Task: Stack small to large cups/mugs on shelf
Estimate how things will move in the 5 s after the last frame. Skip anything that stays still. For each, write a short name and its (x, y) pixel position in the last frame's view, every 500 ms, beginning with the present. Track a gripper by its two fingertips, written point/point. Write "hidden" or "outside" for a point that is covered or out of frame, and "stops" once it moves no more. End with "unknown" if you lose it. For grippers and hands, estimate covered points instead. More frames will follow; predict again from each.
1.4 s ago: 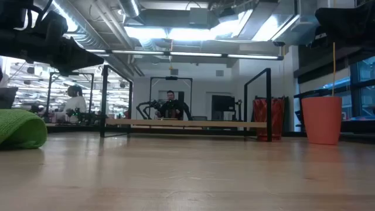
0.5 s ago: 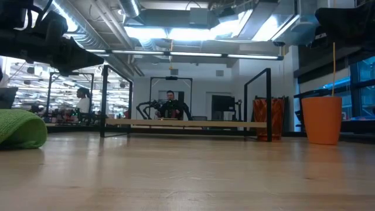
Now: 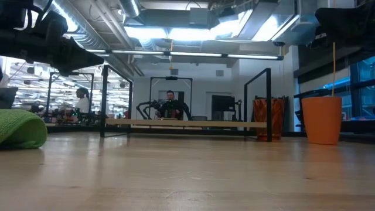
robot's right gripper: (319, 13)/(318, 13) (319, 13)/(318, 13) (319, 13)/(318, 13) outside outside outside outside outside outside outside outside

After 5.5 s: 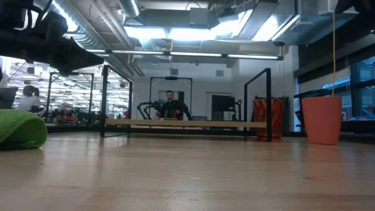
tall green translucent cup: hidden hidden hidden hidden hidden hidden hidden hidden hidden (231, 76) (237, 91)
robot's right gripper: (340, 11)/(340, 12) outside outside outside outside outside outside outside (254, 29)/(254, 29) (237, 61)/(237, 61) (239, 70)/(239, 70)

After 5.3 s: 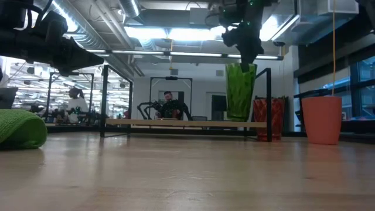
orange translucent textured cup: (269, 119) (269, 119) (269, 119) (269, 119) (269, 119) (269, 119) (269, 119) (269, 119) (269, 118) (276, 104) (253, 52)
robot's right gripper: (244, 72)/(244, 72) (242, 71)/(243, 71) (239, 70)/(240, 71) (236, 71)/(237, 72) (251, 56)/(254, 57) (270, 81)/(274, 82) (265, 87)/(271, 93) (275, 101)/(282, 106) (274, 108)/(279, 111) (282, 97)/(282, 97) (262, 37)/(263, 37)

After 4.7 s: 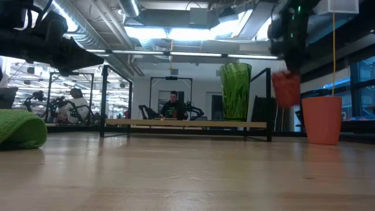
orange translucent textured cup: (287, 89) (231, 28) (207, 57) (192, 86) (201, 88) (203, 91) (202, 97) stops
robot's left gripper: (103, 62)/(103, 62) (103, 62)/(103, 62) (103, 62)/(103, 62) (103, 62)/(103, 62) (103, 62)/(103, 62) (103, 62)/(103, 62) (103, 62)/(103, 62) (103, 62)/(103, 62) (103, 62)/(103, 62) (103, 62)/(103, 62) (93, 8)/(93, 8)
robot's right gripper: (288, 77)/(289, 77) (239, 24)/(240, 25) (196, 51)/(196, 51) (198, 73)/(198, 73) (206, 77)/(206, 77) (206, 80)/(206, 81) (205, 83)/(206, 84) (207, 84)/(207, 85) (209, 81)/(209, 82) (182, 37)/(183, 38) (187, 21)/(188, 23)

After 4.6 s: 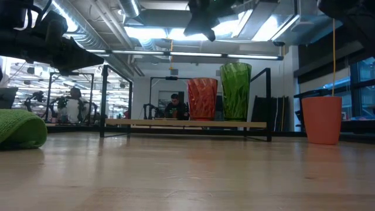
small opaque orange cup: (322, 120) (322, 120) (322, 120) (322, 120) (322, 120) (322, 120) (322, 120) (322, 120) (323, 120) (310, 98) (275, 43)
robot's left gripper: (103, 61)/(103, 61) outside outside outside outside outside outside outside outside outside (82, 4)/(82, 4)
robot's right gripper: (184, 34)/(184, 36) (187, 7)/(188, 10) outside outside outside outside (274, 2)/(276, 5) (326, 62)/(331, 64) (323, 98)/(335, 102) (320, 104)/(323, 105) (291, 48)/(292, 48)

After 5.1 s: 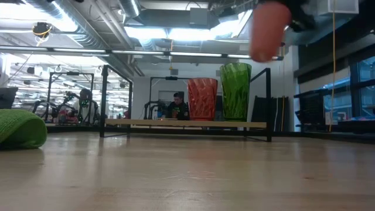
small opaque orange cup: (268, 32) (231, 49) (194, 66) (158, 83) (159, 84) (160, 84) (157, 82) (155, 81) (160, 89) (165, 97) (166, 101)
robot's left gripper: (83, 3)/(83, 3) outside (106, 15)/(106, 15) (122, 14)/(122, 14) (147, 34)/(147, 34) (163, 48)/(163, 48) (158, 73)/(158, 73) (169, 87)/(169, 87) (169, 94)/(169, 94) (165, 104)/(165, 104) (165, 104)/(165, 104)
robot's right gripper: (276, 36)/(276, 36) (191, 37)/(191, 37) (171, 61)/(171, 61) (167, 76)/(168, 76) (168, 76)/(168, 76) (171, 77)/(171, 77) (166, 75)/(166, 75) (172, 78)/(172, 78) (176, 89)/(177, 89) (175, 93)/(176, 93) (174, 92)/(177, 93)

